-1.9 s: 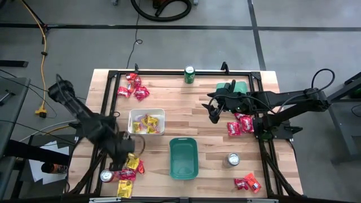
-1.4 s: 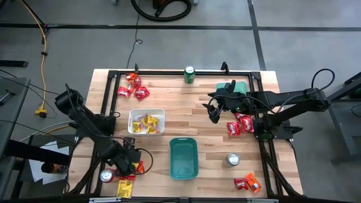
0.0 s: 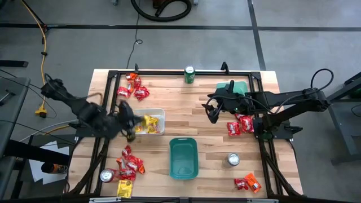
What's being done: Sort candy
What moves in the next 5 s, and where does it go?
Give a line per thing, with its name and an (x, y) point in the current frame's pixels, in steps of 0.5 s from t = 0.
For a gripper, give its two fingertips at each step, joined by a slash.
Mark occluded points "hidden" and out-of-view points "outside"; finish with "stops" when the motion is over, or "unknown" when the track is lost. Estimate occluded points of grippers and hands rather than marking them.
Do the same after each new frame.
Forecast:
small yellow candy packet: (137, 127) (149, 120) (155, 117) (156, 118) (157, 118) (157, 118) (157, 118) (157, 118) (157, 118) (157, 118) hidden
large yellow candy packet: (125, 189) (125, 189) (125, 189) (125, 189) (125, 189) (125, 189) (125, 189) (125, 189) hidden hidden (158, 113)
robot's left gripper: (145, 118)/(145, 118) (147, 117)/(147, 117) (147, 113)/(149, 118) (147, 122)/(148, 130) (132, 162)/(129, 171) (129, 181)/(127, 190) (129, 186)/(126, 195) (129, 184)/(128, 191) (131, 187)/(131, 187) (137, 181)/(137, 181) (157, 105)/(157, 105)

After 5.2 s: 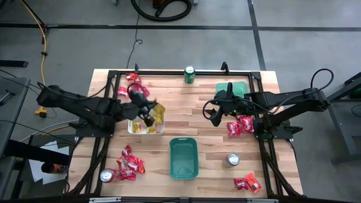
large yellow candy packet: (158, 113) (157, 118) (155, 124) stops
red candy packet: (246, 124) (246, 124) (246, 124) (246, 124) (246, 124) (246, 124) (246, 124) (246, 124) (237, 123) (199, 121) (190, 146)
robot's left gripper: (157, 103)/(157, 103) (154, 114)/(154, 114) (154, 116)/(155, 118) (154, 91)/(158, 98) (155, 89)/(159, 96) (159, 91)/(163, 99) (159, 92)/(163, 99) (159, 92)/(163, 99) (158, 89)/(162, 96) stops
robot's right gripper: (205, 110)/(211, 103) (205, 109)/(211, 102) (205, 108)/(211, 102) (201, 105)/(207, 98) (207, 101)/(214, 96) (230, 118)/(239, 115) (238, 123)/(245, 121) (241, 125)/(248, 122) (238, 121)/(238, 121) (197, 119)/(197, 119) (188, 150)/(188, 150)

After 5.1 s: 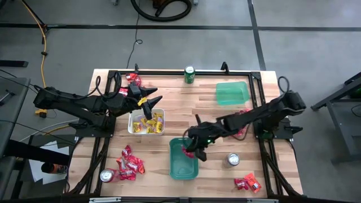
red candy packet: (188, 151) (183, 154) stops
red candy packet: hidden hidden hidden hidden (141, 91) (141, 91) (140, 91) (144, 87) (159, 85) (178, 119) (184, 147)
robot's left gripper: (158, 89)/(162, 96) (158, 89)/(162, 96) (158, 89)/(162, 96) (158, 88)/(162, 95) (139, 75)/(145, 79) (138, 89)/(144, 93) (140, 93)/(145, 96) (142, 95)/(143, 95) (161, 85)/(161, 85) (177, 127)/(177, 127) (181, 150)/(181, 150)
robot's right gripper: (187, 151)/(187, 151) (186, 155)/(186, 149) (204, 135)/(204, 126) (214, 127)/(218, 121) (210, 127)/(214, 122) (208, 125)/(212, 120) (208, 123)/(213, 119) (208, 123)/(212, 119) (205, 120)/(209, 115) stops

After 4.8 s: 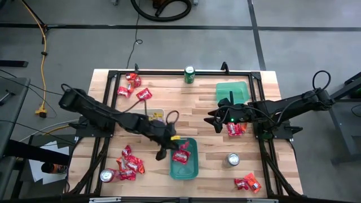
red candy packet: (234, 129) (234, 129) (234, 129) (234, 129) (234, 129) (234, 129) (234, 129) (235, 129) (235, 128) (214, 120) (189, 129)
robot's left gripper: (180, 149)/(180, 149) (181, 147)/(181, 150) (174, 125)/(174, 133) (165, 104)/(166, 113) (162, 101)/(162, 109) stops
robot's right gripper: (204, 119)/(208, 114) (204, 119)/(208, 114) (202, 118)/(206, 113) (199, 111)/(200, 105) (199, 110)/(200, 104) (198, 113)/(203, 107) (227, 123)/(234, 119) (231, 128)/(238, 125) (231, 128)/(237, 126) (211, 121)/(211, 121) (191, 125)/(191, 125)

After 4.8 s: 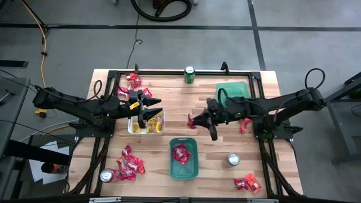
red candy packet: (191, 121) (185, 141) (183, 153) (181, 157) (179, 160) stops
robot's left gripper: (162, 101)/(163, 109) (162, 101)/(163, 109) (162, 101)/(163, 109) (162, 101)/(163, 109) (162, 101)/(163, 109) (162, 101)/(163, 110) (162, 101)/(163, 110) (161, 113)/(162, 122) (132, 152)/(132, 161) (134, 157)/(132, 165) (136, 161)/(134, 168)
robot's right gripper: (191, 122)/(191, 121) (186, 140)/(186, 139) (184, 155)/(185, 151) (188, 152)/(188, 145) (192, 118)/(194, 109) (193, 116)/(197, 107) (189, 107)/(193, 100) (189, 108)/(193, 100) stops

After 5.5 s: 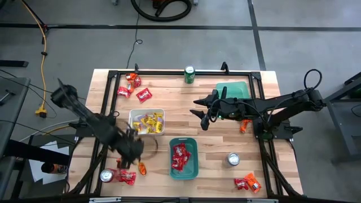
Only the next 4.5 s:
red candy packet: hidden (170, 144) (181, 148) (181, 148) (181, 147) (182, 146) (182, 144) (182, 146) (181, 150) (180, 153)
robot's left gripper: (136, 152)/(136, 152) (170, 139)/(170, 139) (183, 148)/(183, 149) (183, 142)/(182, 151) (182, 142)/(178, 153) (186, 138)/(183, 149) (185, 138)/(183, 149) (185, 140)/(182, 151) (185, 141)/(182, 152) (168, 118)/(169, 129)
robot's right gripper: (190, 110)/(194, 103) (190, 110)/(194, 103) (197, 113)/(199, 105) (199, 118)/(200, 110) (199, 113)/(201, 107) (191, 134)/(192, 127) (184, 148)/(185, 140) (184, 151)/(185, 144) (185, 143)/(186, 135) (202, 123)/(204, 115)

